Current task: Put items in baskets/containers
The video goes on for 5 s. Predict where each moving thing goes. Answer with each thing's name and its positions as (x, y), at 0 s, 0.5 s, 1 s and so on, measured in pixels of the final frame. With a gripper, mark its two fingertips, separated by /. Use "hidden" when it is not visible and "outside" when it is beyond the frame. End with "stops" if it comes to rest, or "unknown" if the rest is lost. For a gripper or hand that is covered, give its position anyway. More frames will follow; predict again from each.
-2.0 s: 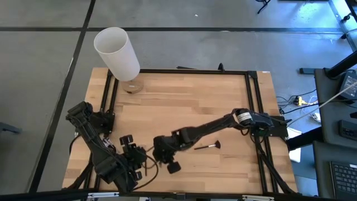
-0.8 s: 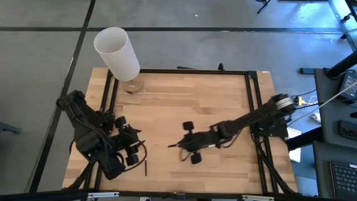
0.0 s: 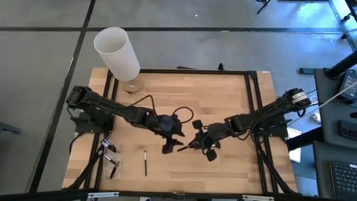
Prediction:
small round-tipped makeup brush: (189, 146) (187, 146) (182, 144) (168, 139) (141, 144) (121, 143) (117, 147) (116, 152) (115, 155) (114, 156) hidden
robot's left gripper: (184, 137)/(184, 144) (189, 143)/(187, 150) (188, 146)/(187, 148) (173, 139)/(173, 141) (144, 141)/(144, 143) (121, 142)/(122, 143) (118, 149)/(119, 151) (118, 152)/(119, 154) (116, 153)/(118, 156) (114, 150)/(117, 154) (124, 138)/(127, 142)
robot's right gripper: (189, 147)/(188, 145) (187, 147)/(187, 145) (188, 147)/(187, 145) (184, 135)/(185, 126) (186, 130)/(187, 121) stops

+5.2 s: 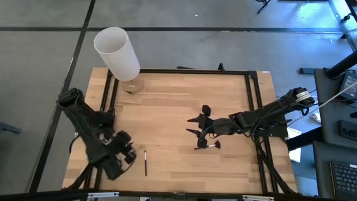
thin makeup brush: (146, 164) (146, 164) (146, 164) (146, 164) (146, 164) (146, 162) (146, 159) (146, 156) hidden hidden hidden
robot's left gripper: (129, 138)/(133, 142) (115, 142)/(119, 146) (123, 139)/(127, 142) (138, 150)/(143, 152) (143, 152)/(148, 154) (142, 155)/(147, 156) (145, 156)/(146, 156) (136, 142)/(137, 142) (140, 132)/(141, 133) (128, 145)/(129, 147) (121, 144)/(121, 145)
robot's right gripper: (186, 129)/(187, 121) (187, 130)/(188, 122) (187, 130)/(188, 122) (198, 127)/(199, 120) (201, 116)/(203, 109) (202, 110)/(205, 104) stops

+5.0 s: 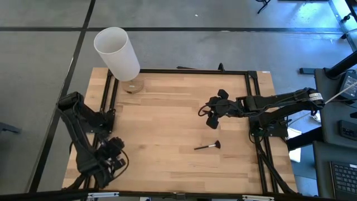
large fan-shaped makeup brush: (208, 146) (208, 146) (208, 146) (208, 146) (208, 146) (208, 146) (208, 146) (206, 145) (202, 142) (196, 139) (190, 136)
robot's left gripper: (121, 144)/(121, 145) (121, 138)/(122, 139) (119, 136)/(120, 136) (115, 139)/(116, 141) (111, 139)/(115, 142) (149, 129)/(152, 132) (199, 136)/(200, 140) (205, 144)/(206, 148) (197, 143)/(197, 144) (185, 132)/(185, 133) (183, 132)/(183, 133)
robot's right gripper: (203, 111)/(206, 104) (202, 110)/(205, 104) (203, 110)/(205, 104) (202, 110)/(205, 104) (202, 110)/(205, 104) (208, 112)/(210, 105) (228, 118)/(232, 112) (231, 129)/(235, 123) (229, 129)/(232, 123) (215, 130)/(218, 125) (209, 132)/(211, 127)

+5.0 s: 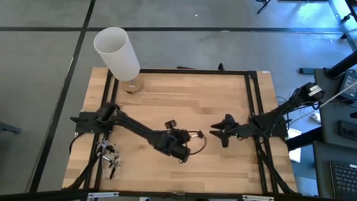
large fan-shaped makeup brush: (190, 136) (190, 137) (190, 138) (184, 135) (165, 134) (141, 135) (127, 139) (118, 142) (125, 139) (133, 135) (138, 134)
robot's left gripper: (183, 132)/(183, 133) (195, 132)/(196, 136) (191, 137)/(192, 140) (187, 132)/(187, 133) (157, 121)/(158, 121) (143, 133)/(144, 134) (126, 137)/(127, 138) (119, 141)/(120, 142) (126, 139)/(126, 140) (135, 133)/(136, 134) (143, 133)/(144, 134)
robot's right gripper: (209, 132)/(211, 127) (209, 132)/(211, 127) (211, 132)/(213, 127) (211, 132)/(212, 127) (211, 132)/(213, 127) (210, 132)/(212, 127) (210, 132)/(212, 127) (210, 132)/(212, 127) (205, 132)/(206, 126) (173, 140)/(172, 133) (153, 138)/(152, 132)

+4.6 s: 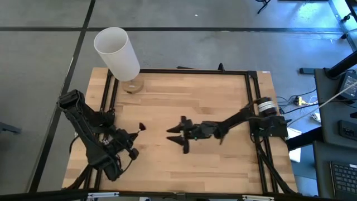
large fan-shaped makeup brush: (134, 135) (139, 134) (144, 134) (148, 135) (148, 135) (140, 133) (128, 138) (123, 141) (123, 142) (123, 140) (120, 137)
robot's left gripper: (137, 134)/(138, 135) (144, 133)/(145, 134) (147, 133)/(147, 133) (150, 134)/(151, 135) (149, 135)/(150, 136) (127, 127)/(129, 131) (123, 103)/(125, 106) (125, 98)/(127, 101) (129, 97)/(132, 100) (123, 124)/(125, 127) (116, 135)/(118, 138)
robot's right gripper: (167, 138)/(167, 131) (151, 138)/(151, 131) (150, 134)/(150, 128) (150, 133)/(150, 128) (150, 132)/(150, 131) (139, 132)/(139, 131) (120, 142)/(120, 141) (119, 140)/(119, 139) (120, 144)/(120, 142) (119, 141)/(119, 140) (118, 138)/(118, 136)

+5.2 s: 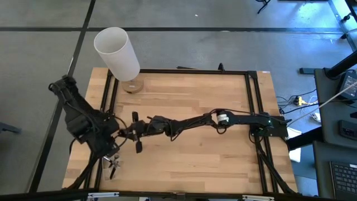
large fan-shaped makeup brush: (119, 136) (118, 136) (116, 138) (113, 142) (109, 146) (113, 147) (110, 149) (113, 151) (116, 154) stops
robot's left gripper: (111, 140)/(113, 143) (118, 134)/(121, 138) (119, 138)/(120, 139) (119, 141)/(120, 142) (112, 145)/(113, 146) (115, 144)/(115, 145) (111, 144)/(113, 146) (113, 145)/(116, 148) (135, 129)/(136, 131) (151, 126)/(152, 127) (164, 125)/(165, 126)
robot's right gripper: (117, 135)/(117, 133) (118, 134)/(118, 132) (118, 135)/(118, 134) (125, 144)/(123, 139) (127, 149)/(125, 145) (126, 147)/(125, 144) (127, 148)/(126, 145) (126, 148)/(125, 144) (147, 141)/(146, 137) (165, 165)/(164, 162) (187, 146)/(187, 142)

